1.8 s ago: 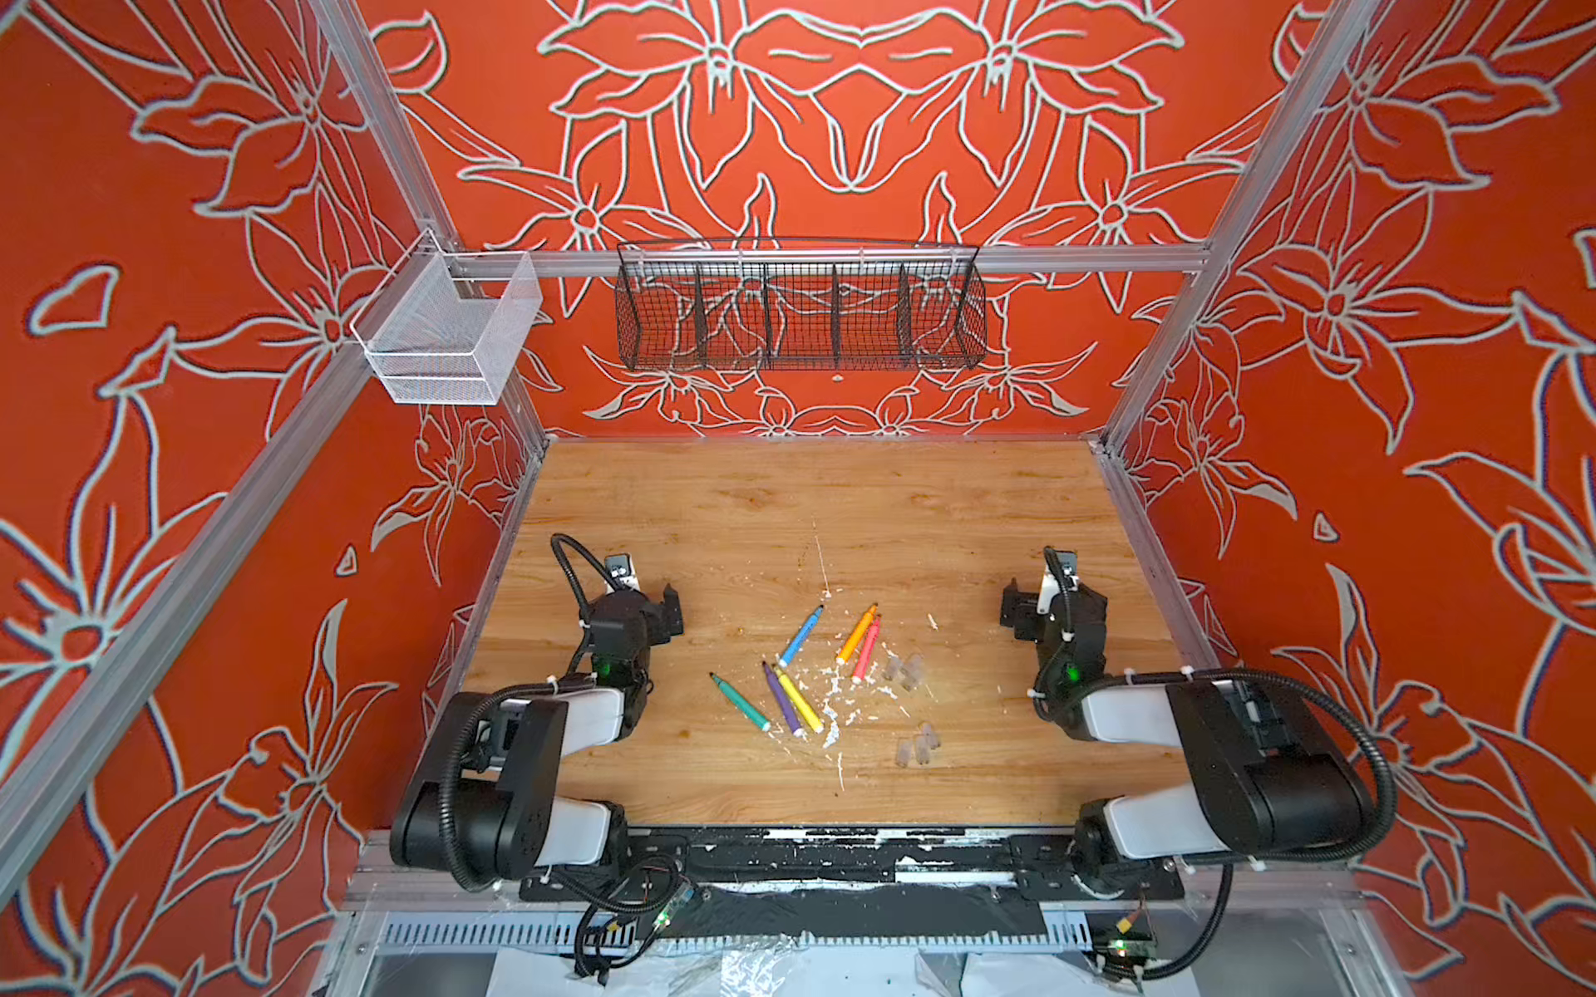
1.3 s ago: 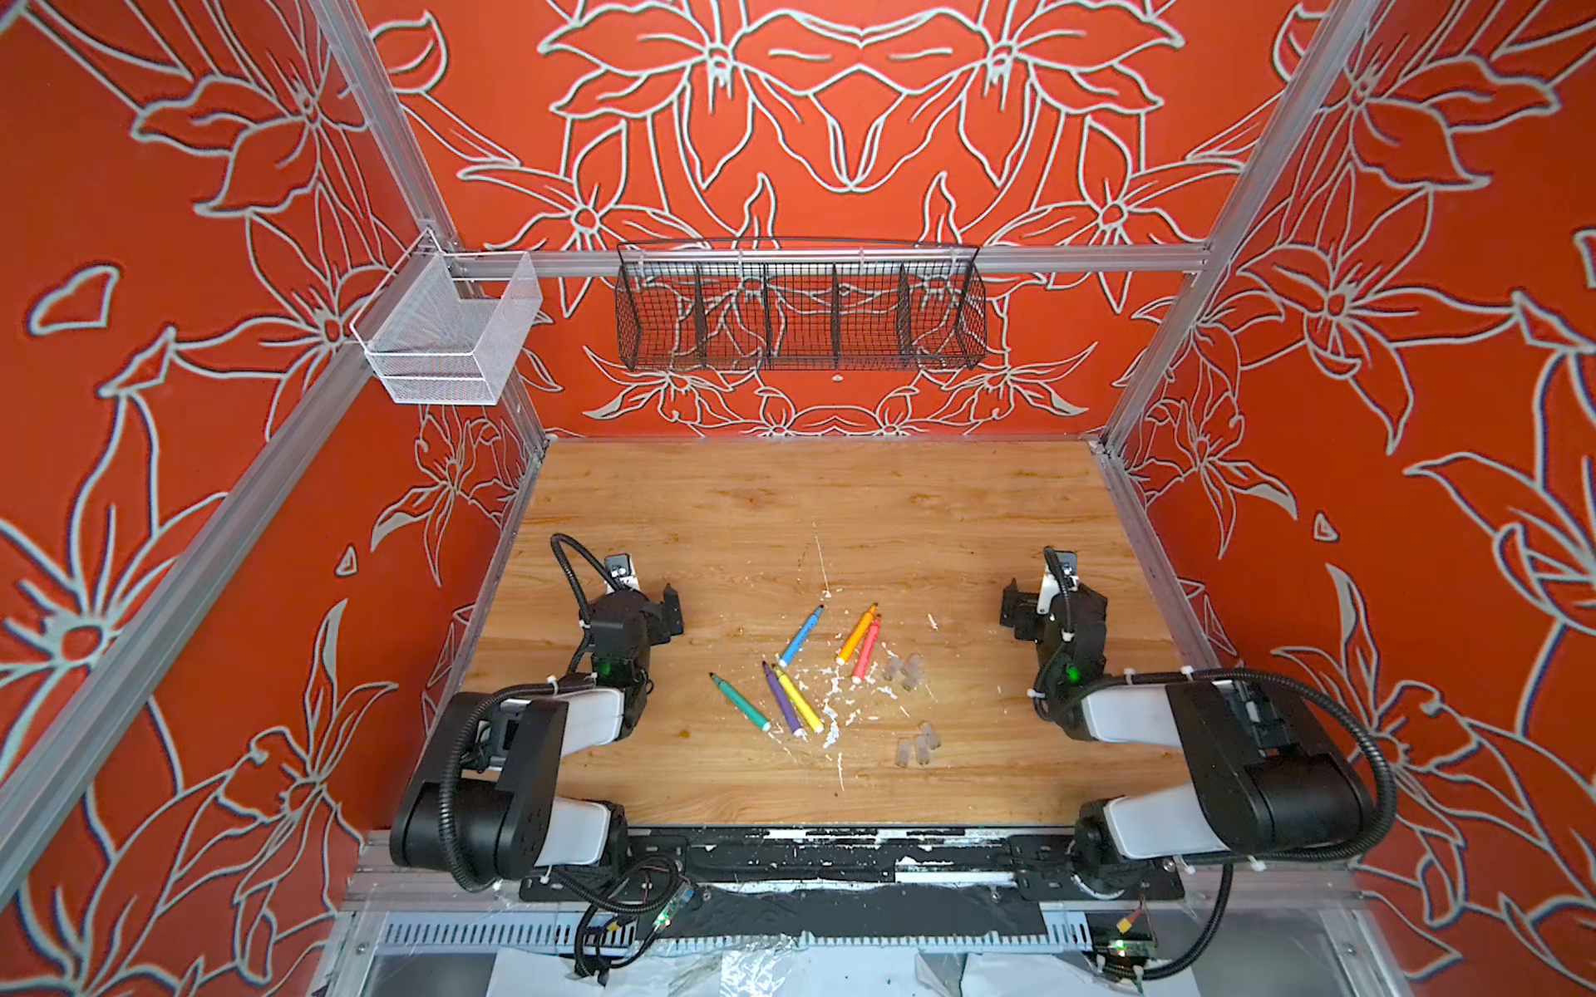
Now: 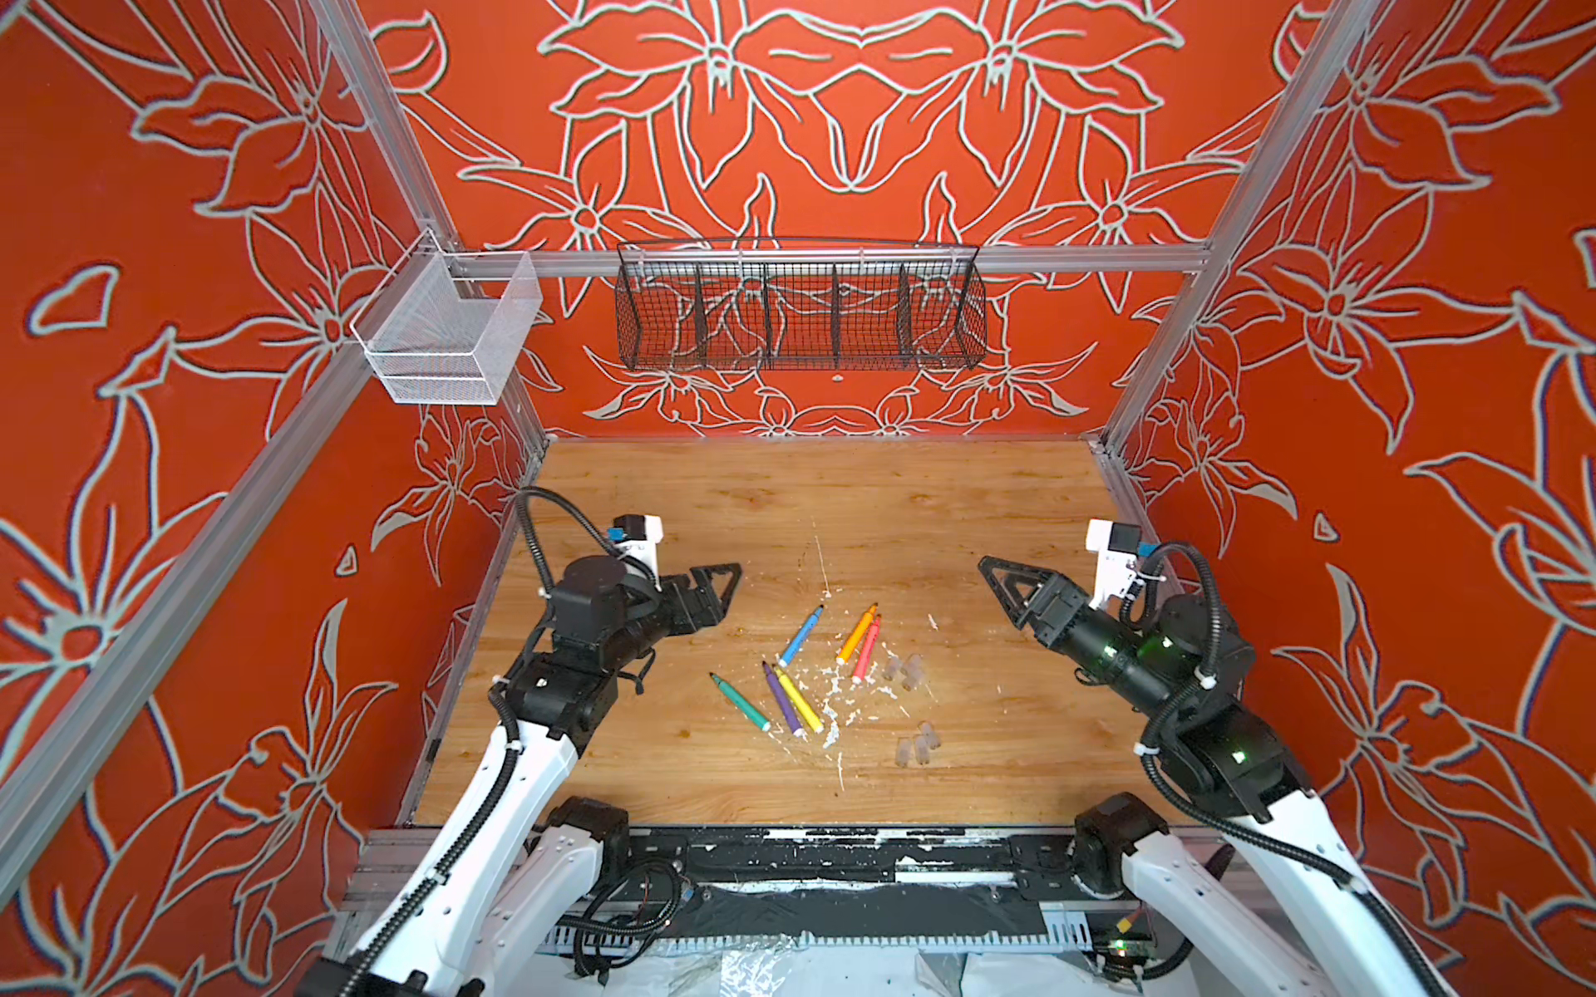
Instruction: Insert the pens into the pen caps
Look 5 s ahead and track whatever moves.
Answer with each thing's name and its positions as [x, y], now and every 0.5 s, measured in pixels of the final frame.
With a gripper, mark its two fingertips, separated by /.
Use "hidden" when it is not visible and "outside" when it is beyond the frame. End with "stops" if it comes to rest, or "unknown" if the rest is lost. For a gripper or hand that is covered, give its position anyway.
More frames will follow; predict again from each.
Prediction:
pink highlighter pen: [868, 648] [868, 648] [868, 648] hidden hidden hidden hidden hidden [878, 591] [813, 566] [818, 571]
left gripper: [736, 566]/[741, 568] [821, 638]/[828, 646] [849, 651]/[869, 669] [860, 651]/[888, 669] [859, 653]/[887, 665] [858, 656]/[882, 664] [859, 656]/[878, 662] [860, 656]/[873, 661] [865, 606]/[880, 611] [805, 587]/[820, 590] [808, 592]/[823, 596]
right gripper: [978, 563]/[985, 558] [933, 583]/[938, 576] [888, 596]/[923, 585] [926, 577]/[984, 573] [969, 558]/[1015, 563] [971, 562]/[997, 565] [967, 572]/[987, 572] [963, 583]/[982, 583] [955, 581]/[967, 578] [926, 558]/[934, 553] [902, 560]/[911, 554]

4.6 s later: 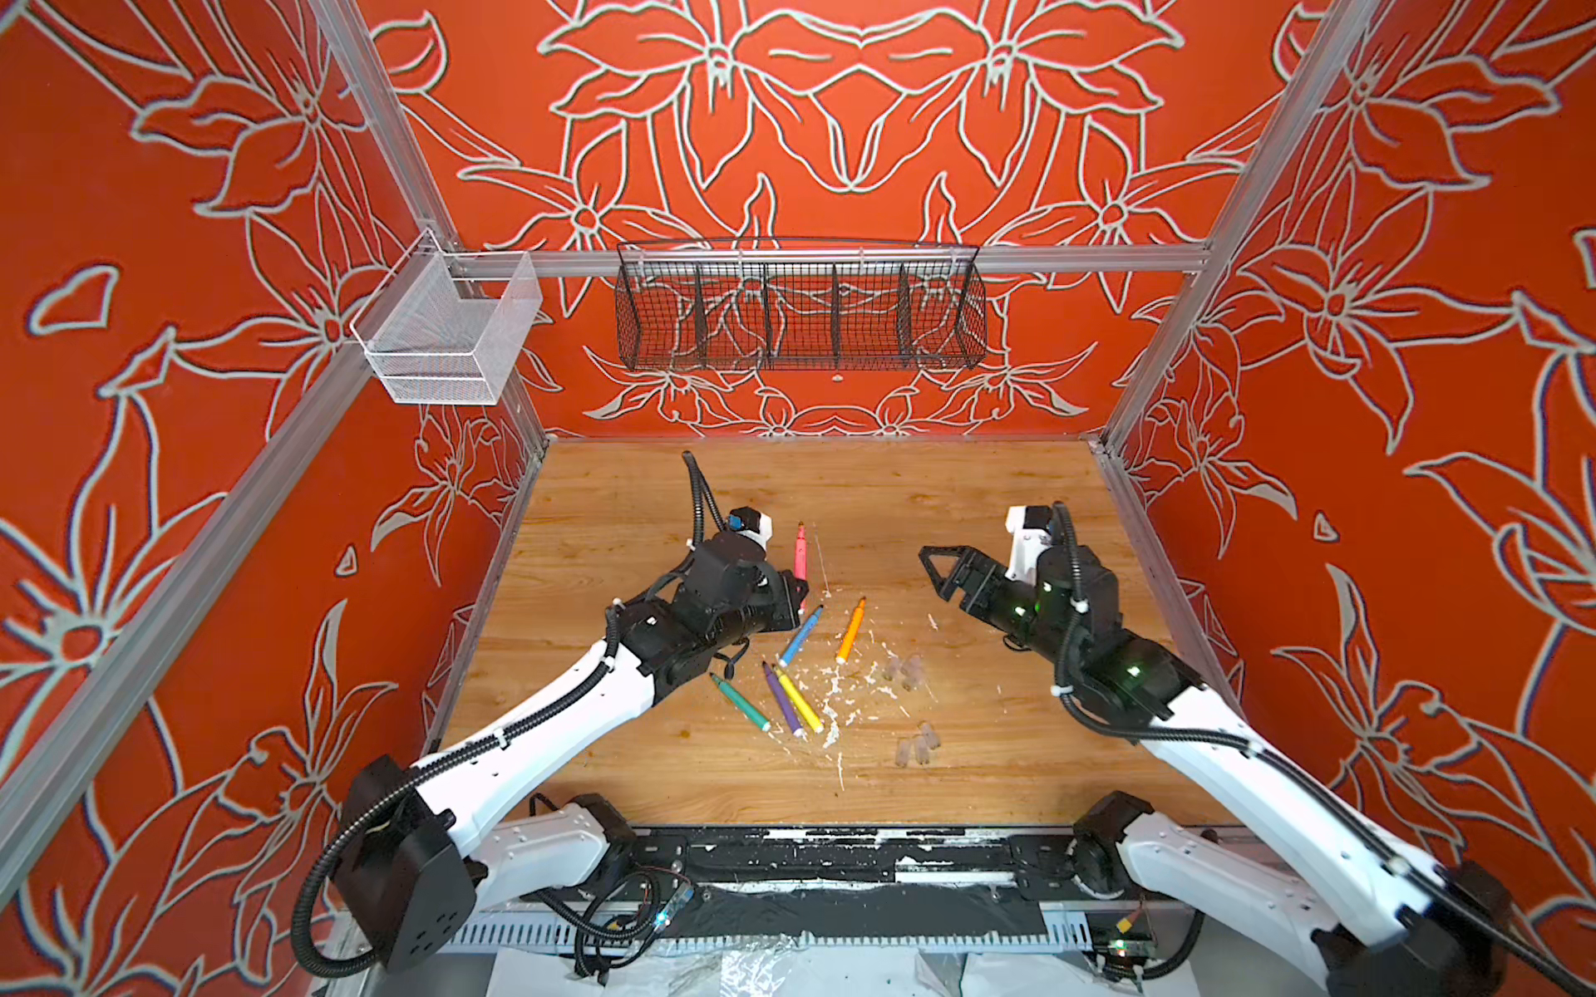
pink highlighter pen: [801, 561] [823, 573] [845, 586] [861, 597] [852, 601] [847, 604] [845, 606] [843, 601] [810, 578] [779, 575] [777, 578]
left gripper: [793, 583]/[808, 586] [812, 594]/[827, 598] [830, 605]/[845, 611] [844, 614]/[861, 622] [838, 619]/[862, 628] [834, 622]/[863, 632] [833, 623]/[863, 633] [828, 618]/[858, 628] [797, 602]/[831, 607] [769, 600]/[807, 605] [767, 603]/[807, 608]
right gripper: [920, 553]/[928, 548] [898, 561]/[907, 555] [876, 569]/[887, 563] [857, 577]/[869, 570] [852, 585]/[865, 580] [850, 590]/[863, 584] [850, 593]/[863, 586] [833, 601]/[845, 593] [887, 615]/[899, 610] [904, 662]/[910, 643] [905, 681]/[910, 659]

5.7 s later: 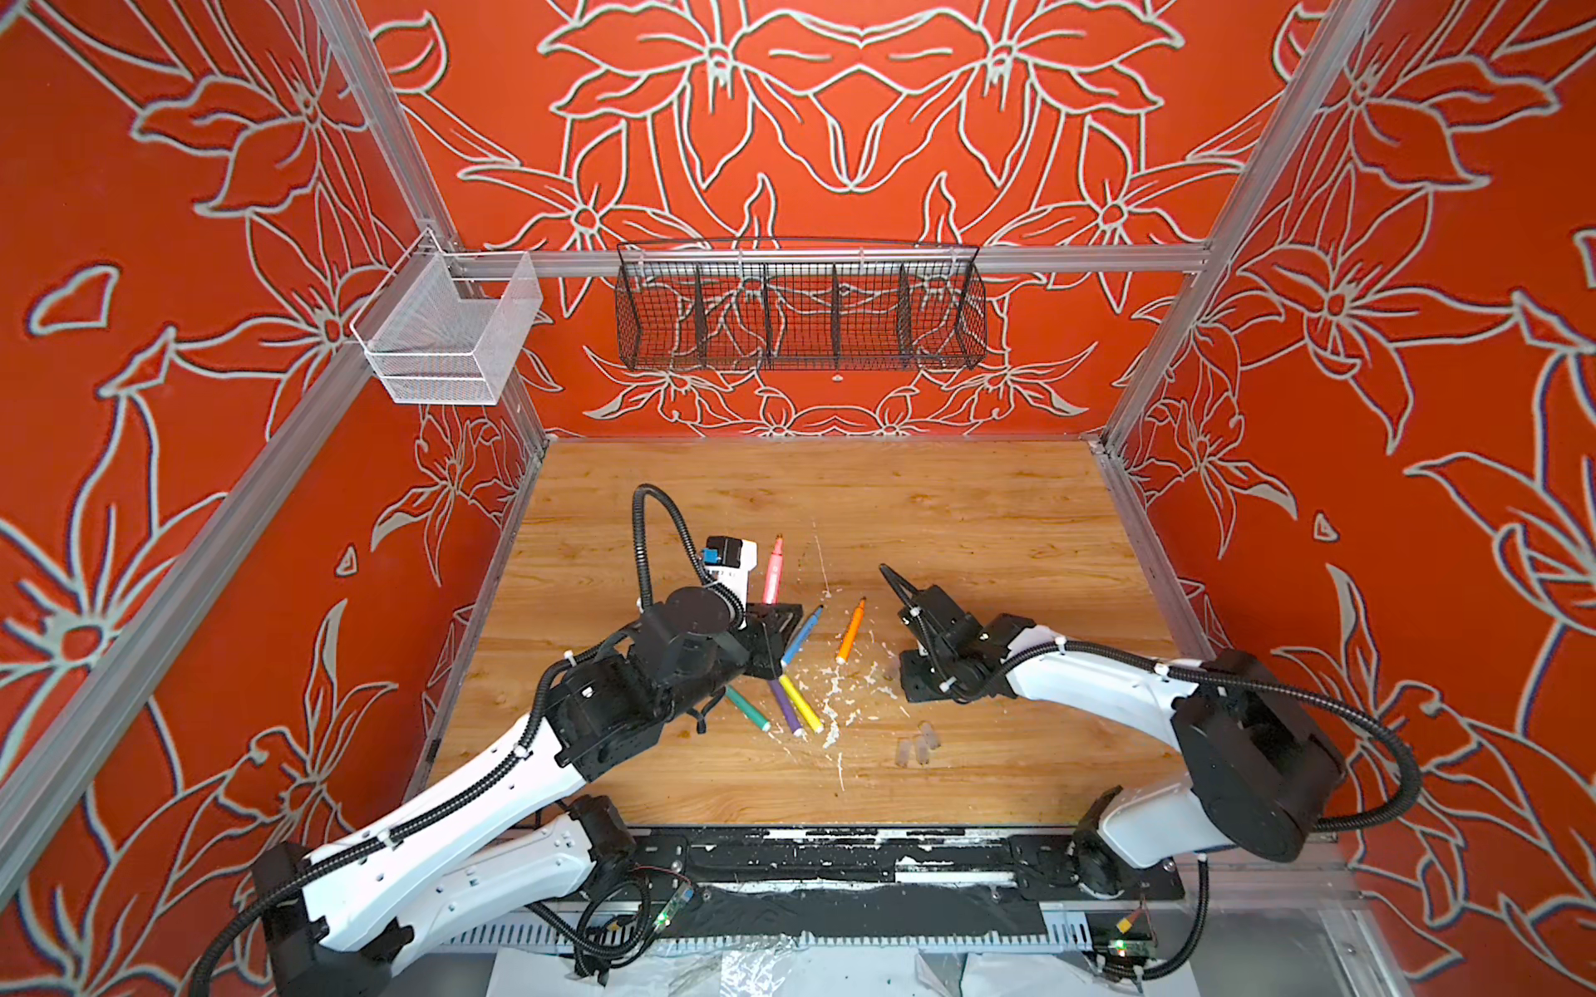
pink highlighter pen: [771, 578] [741, 586] [753, 586] [754, 586] [755, 586] [756, 586] [768, 609] [782, 633] [795, 658] [818, 655] [832, 649]
clear pen cap: hidden hidden hidden hidden hidden hidden hidden hidden [940, 613] [905, 594] [877, 588]
left gripper: [761, 603]/[801, 608] [736, 613]/[773, 611] [746, 611]/[783, 611] [746, 611]/[783, 611] [748, 611]/[785, 611] [748, 611]/[786, 611] [759, 630]/[796, 634] [771, 652]/[807, 660] [783, 673]/[818, 685] [803, 671]/[838, 687] [817, 669]/[852, 686]
right gripper: [903, 685]/[908, 663] [905, 685]/[910, 663] [903, 685]/[908, 663] [903, 685]/[908, 663] [903, 683]/[910, 665] [903, 680]/[910, 668] [915, 658]/[921, 647] [927, 634]/[933, 625] [940, 611]/[945, 603] [905, 590]/[911, 583] [877, 583]/[884, 575]

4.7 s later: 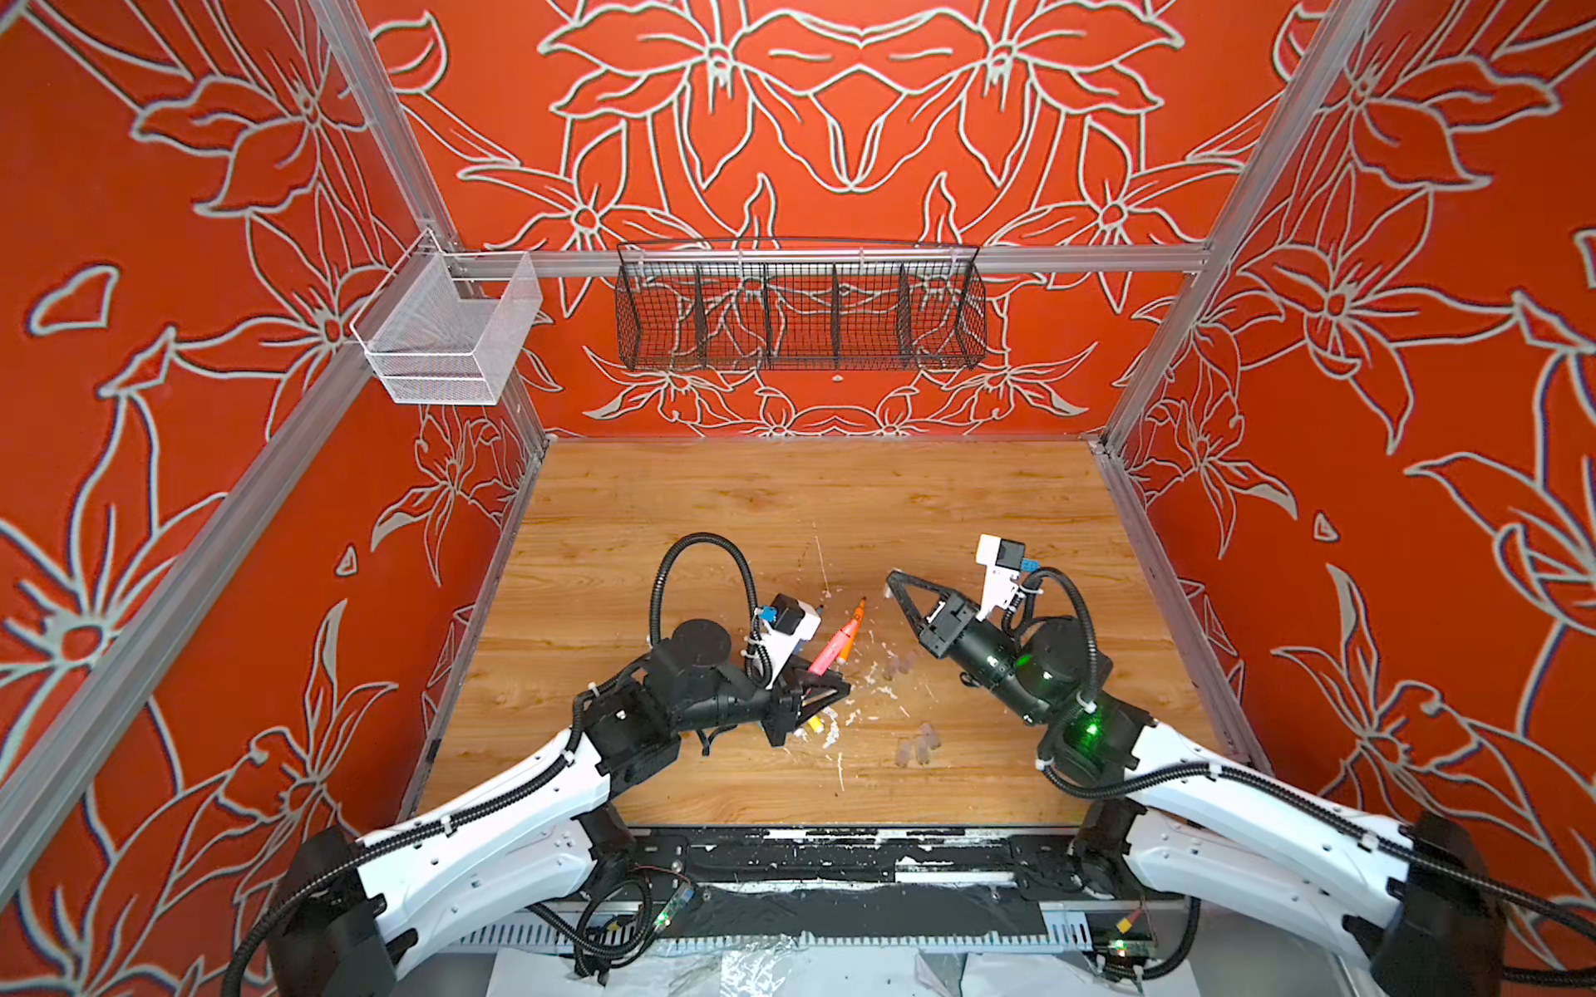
pink highlighter pen: [828, 653] [833, 648] [835, 646] [834, 640] [836, 631] [832, 615] [825, 614] [825, 638] [825, 654] [829, 637] [835, 611]
clear pen cap: [888, 586] [871, 588] [864, 588] [861, 590] [858, 588] [848, 576] [844, 577] [850, 601] [855, 616] [858, 600] [862, 574]
left gripper: [813, 670]/[848, 688] [818, 667]/[853, 685] [820, 664]/[855, 681] [821, 659]/[855, 675] [826, 651]/[861, 663] [823, 637]/[858, 646] [815, 638]/[850, 646] [815, 658]/[850, 669] [815, 671]/[850, 682] [818, 655]/[854, 662] [822, 631]/[858, 638]
right gripper: [888, 581]/[895, 573] [871, 583]/[879, 576] [864, 583]/[872, 578] [861, 585]/[868, 580] [856, 584]/[865, 578] [853, 594]/[865, 586] [847, 604]/[867, 599] [835, 601]/[864, 600] [826, 596]/[863, 599] [832, 577]/[865, 582] [841, 548]/[867, 558]

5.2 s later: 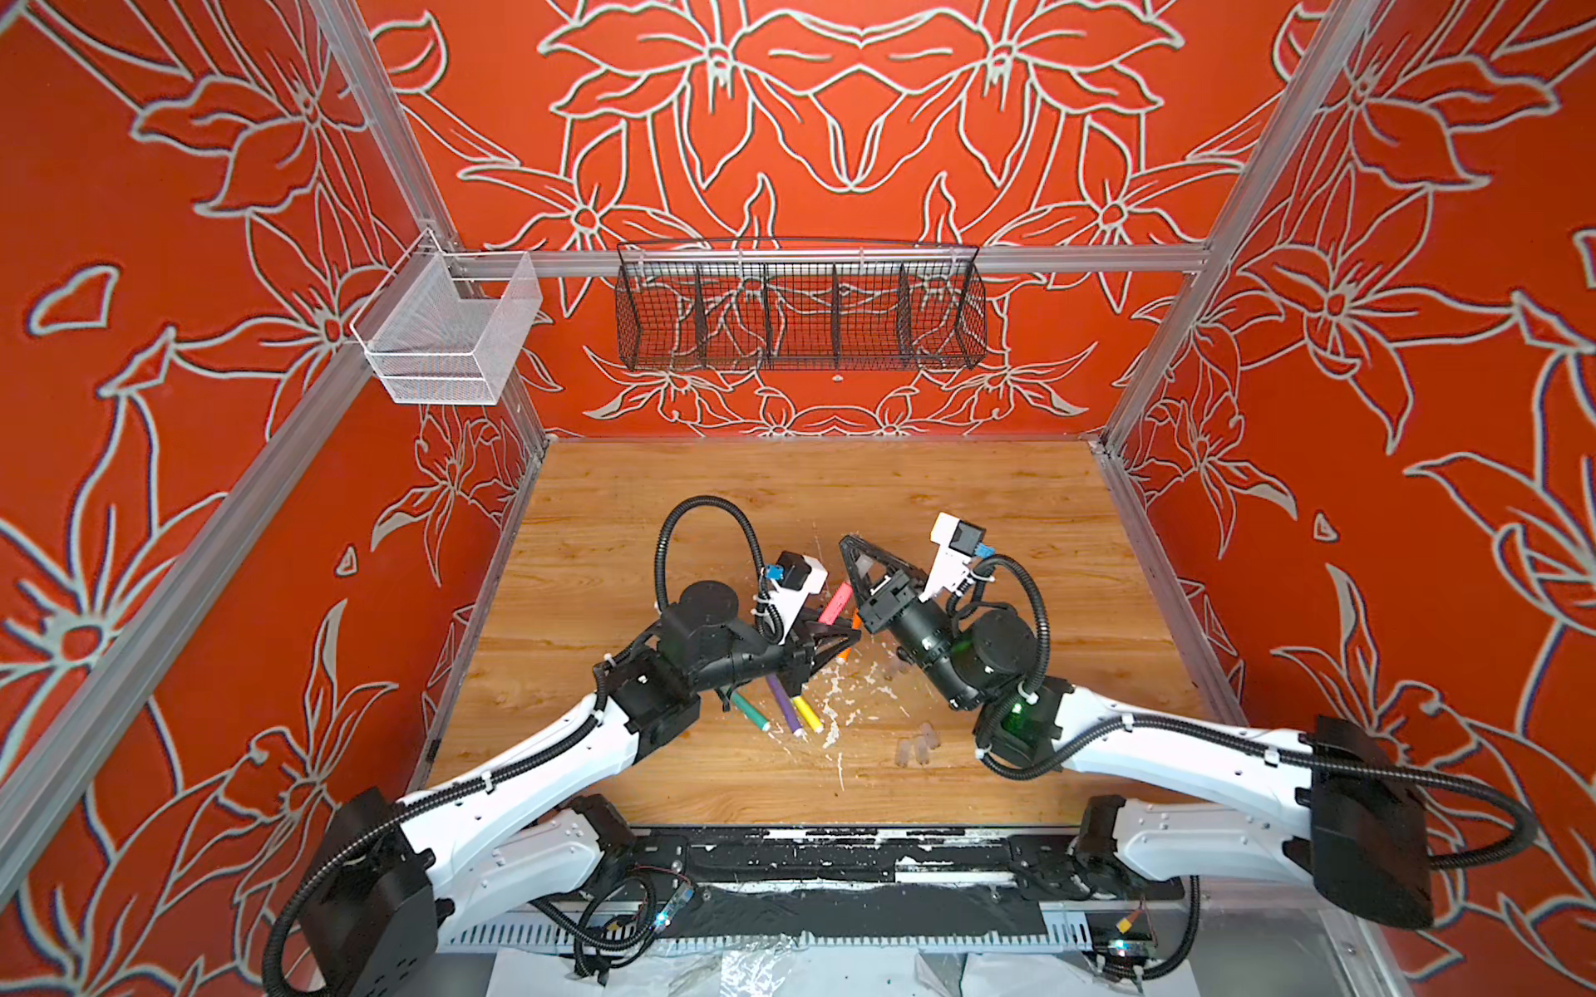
pink highlighter pen: [835, 606] [825, 601] [790, 596] [754, 592] [726, 588] hidden hidden hidden hidden hidden [743, 611]
clear pen cap: [863, 568] [855, 566] [811, 562] [766, 559] [731, 556] hidden hidden hidden hidden hidden [743, 581]
left gripper: [823, 626]/[858, 633] [813, 618]/[845, 628] [778, 615]/[810, 623] [743, 613]/[774, 617] [717, 611]/[746, 614] [724, 614]/[749, 616] [731, 617]/[752, 619] [735, 618]/[755, 621] [742, 616]/[768, 621] [785, 616]/[815, 626] [827, 630]/[857, 640]
right gripper: [843, 541]/[868, 553] [838, 541]/[863, 551] [865, 552]/[886, 561] [891, 564]/[909, 570] [919, 575]/[933, 579] [949, 582]/[962, 585] [979, 589]/[990, 590] [997, 593]/[1007, 593] stops

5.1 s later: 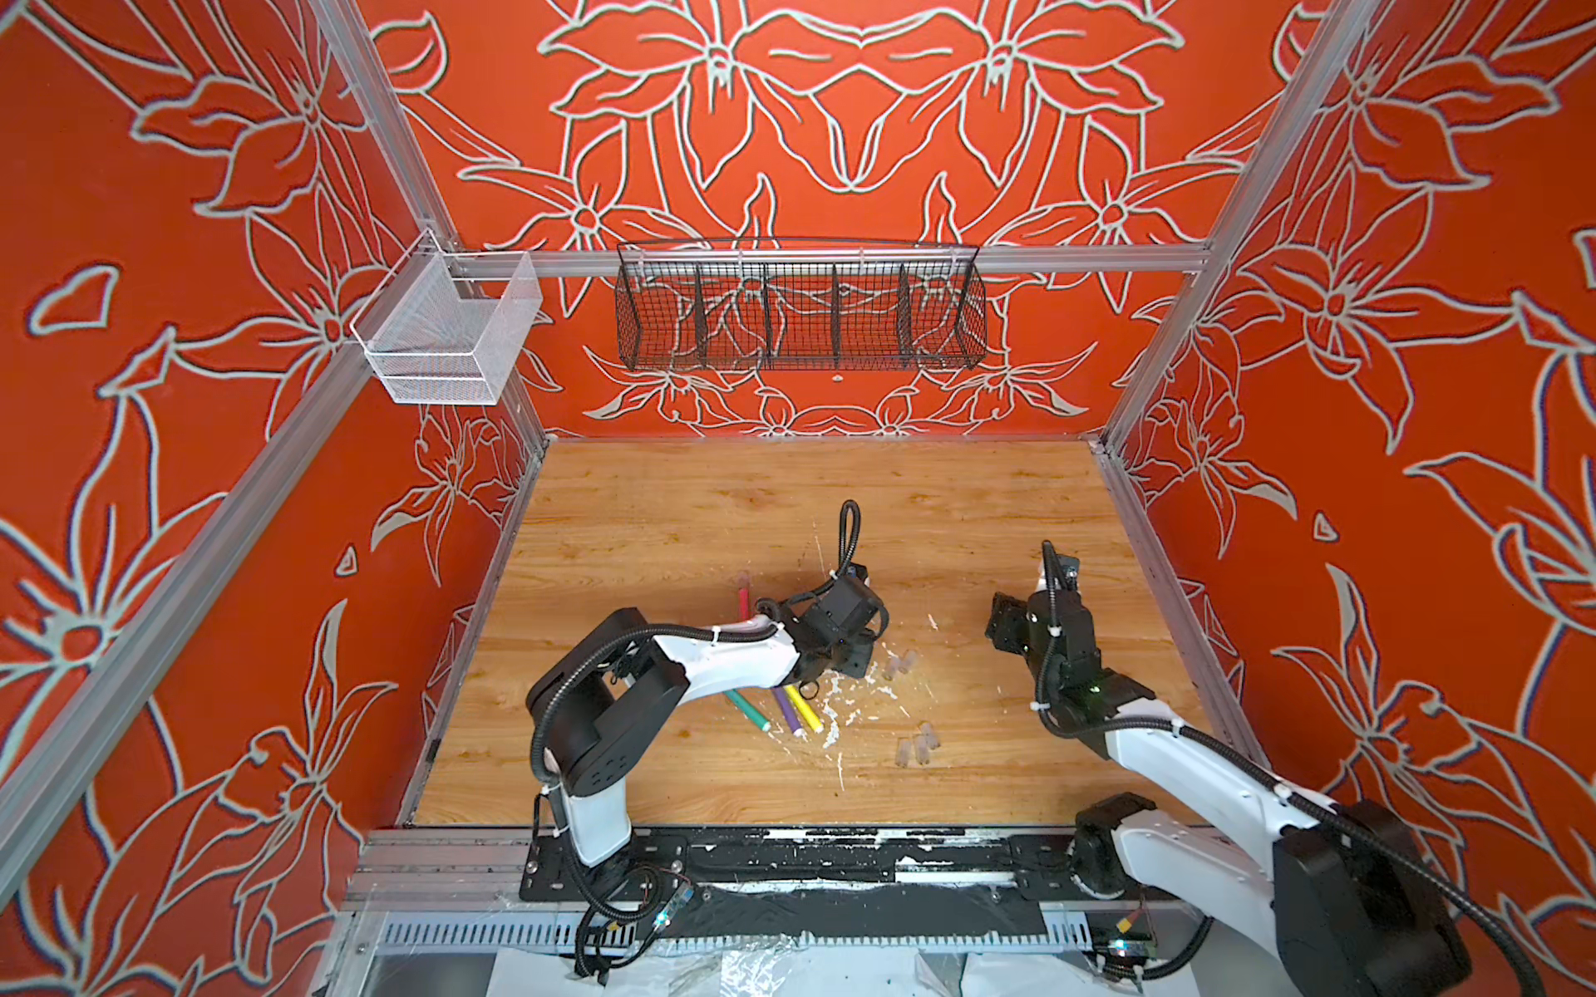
orange highlighter pen: hidden hidden hidden [843, 593] [851, 599] [883, 627] [914, 619] [923, 623] [923, 623] [903, 633] [888, 629]
left gripper: [835, 633]/[865, 643] [838, 641]/[863, 648] [840, 638]/[855, 643] [832, 617]/[849, 622] [836, 619]/[852, 626] [868, 645]/[883, 652] [895, 639]/[908, 648] [903, 641]/[915, 651] [903, 641]/[915, 651] [888, 648]/[908, 661] [875, 644]/[897, 656]
right gripper: [995, 596]/[1005, 596] [995, 596]/[1005, 596] [995, 596]/[1005, 596] [993, 594]/[1003, 594] [999, 585]/[1006, 585] [952, 597]/[960, 593] [910, 615]/[920, 610] [903, 608]/[915, 603] [905, 608]/[918, 603] [890, 618]/[903, 613] [884, 620]/[896, 613]

